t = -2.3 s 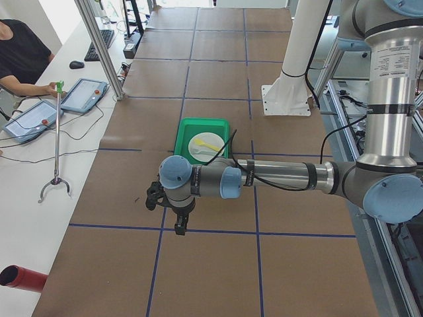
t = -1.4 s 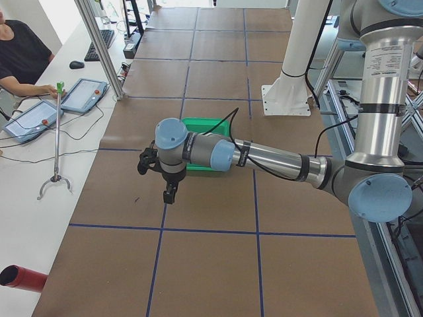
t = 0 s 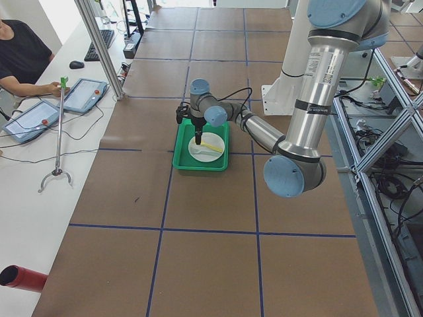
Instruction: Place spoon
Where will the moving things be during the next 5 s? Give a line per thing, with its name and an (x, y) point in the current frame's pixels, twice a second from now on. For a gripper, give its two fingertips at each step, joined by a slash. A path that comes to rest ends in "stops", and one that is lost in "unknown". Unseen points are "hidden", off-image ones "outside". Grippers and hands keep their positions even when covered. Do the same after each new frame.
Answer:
yellow spoon: (207, 145) (207, 145) (207, 145) (207, 144) (207, 143) (207, 142) (207, 136) (207, 131) stops
gripper: (198, 145)/(198, 143) (201, 146)/(202, 143) (205, 147)/(205, 144) (207, 147)/(207, 144) (207, 146)/(207, 144) (207, 144)/(207, 142) (207, 137)/(207, 136) (206, 132)/(206, 131) stops

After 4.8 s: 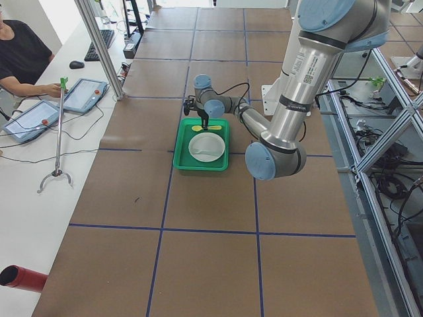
gripper: (205, 129)/(205, 128) (205, 131)/(205, 129) (205, 131)/(206, 129) (203, 128)/(203, 126) (195, 122)/(196, 119) (187, 115)/(188, 112) (169, 129)/(168, 126) (148, 162)/(143, 158) (160, 198)/(156, 195) (186, 239)/(188, 235) (188, 240)/(190, 235)

